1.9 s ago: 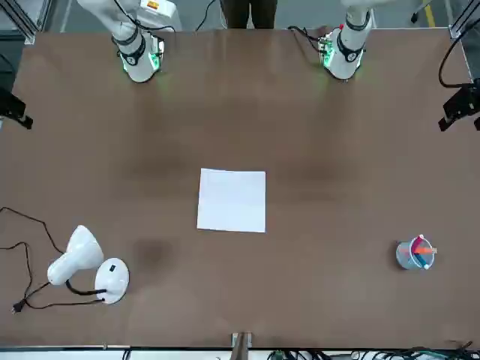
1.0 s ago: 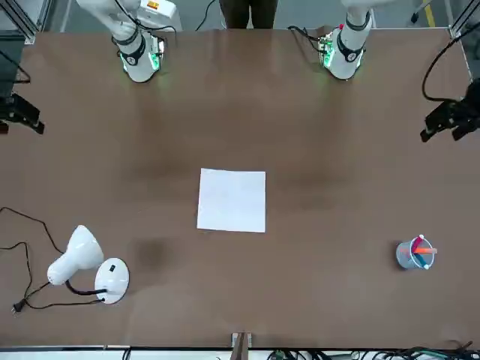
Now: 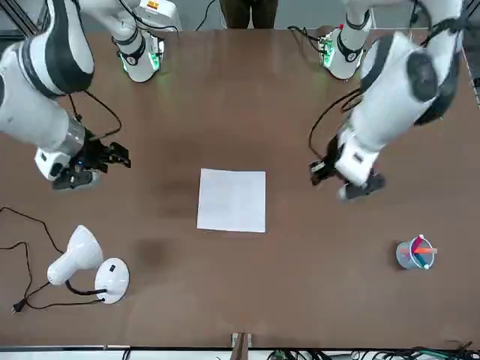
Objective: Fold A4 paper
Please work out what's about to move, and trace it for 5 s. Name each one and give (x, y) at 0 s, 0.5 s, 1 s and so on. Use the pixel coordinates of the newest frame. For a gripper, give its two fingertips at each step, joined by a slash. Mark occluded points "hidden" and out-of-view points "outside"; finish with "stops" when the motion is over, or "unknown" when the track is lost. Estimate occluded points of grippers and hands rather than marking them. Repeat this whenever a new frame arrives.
left gripper: (130, 166)/(126, 161) (151, 174)/(149, 169) (169, 177)/(168, 172) (186, 186)/(186, 179) (191, 184)/(191, 178) (199, 182)/(199, 177) (201, 182)/(201, 178) (203, 182)/(203, 178) (204, 182)/(204, 178) (210, 177)/(210, 174) (216, 174)/(216, 171)
right gripper: (313, 184)/(317, 182) (284, 199)/(288, 200) (264, 207)/(268, 208) (253, 212)/(257, 214) (251, 216)/(254, 218) stops

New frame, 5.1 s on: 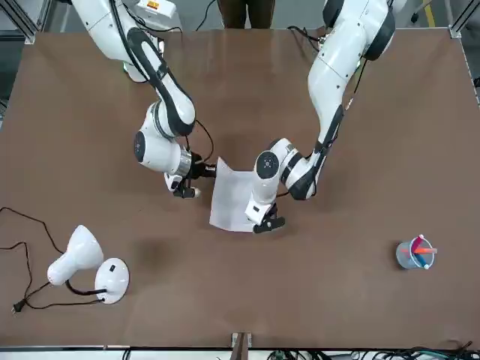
left gripper: (217, 174)/(217, 170) (232, 178)/(232, 174) (236, 179)/(236, 175) (238, 179)/(238, 175) (238, 180)/(238, 176) (239, 179)/(239, 175) (238, 181)/(238, 177) (237, 183)/(237, 179) (238, 180)/(238, 177) stops
right gripper: (248, 218)/(252, 219) (248, 218)/(252, 219) (248, 218)/(251, 220) (247, 218)/(250, 219) (247, 218)/(251, 220) (252, 219)/(256, 221) (259, 221)/(262, 222) (263, 222)/(267, 223) (267, 224)/(271, 225) (273, 230)/(277, 232) (282, 241)/(287, 242)

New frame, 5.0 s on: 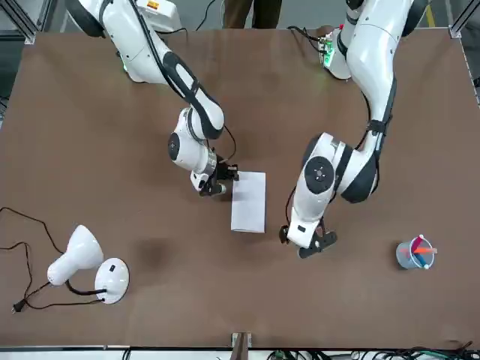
left gripper: (239, 180)/(239, 176) (240, 187)/(240, 184) (239, 198)/(239, 193) (240, 204)/(240, 200) (240, 215)/(240, 210) (239, 223)/(239, 219) (239, 230)/(239, 225) (247, 212)/(247, 207) (217, 175)/(215, 169) (149, 155)/(147, 149) (93, 143)/(84, 138)
right gripper: (282, 241)/(287, 242) (295, 258)/(299, 259) (306, 268)/(311, 269) (331, 271)/(336, 271) (369, 254)/(374, 252) (404, 212)/(429, 213) (425, 165)/(458, 164) (425, 148)/(461, 147) (411, 148)/(445, 147) (404, 150)/(438, 148) (402, 151)/(436, 149)

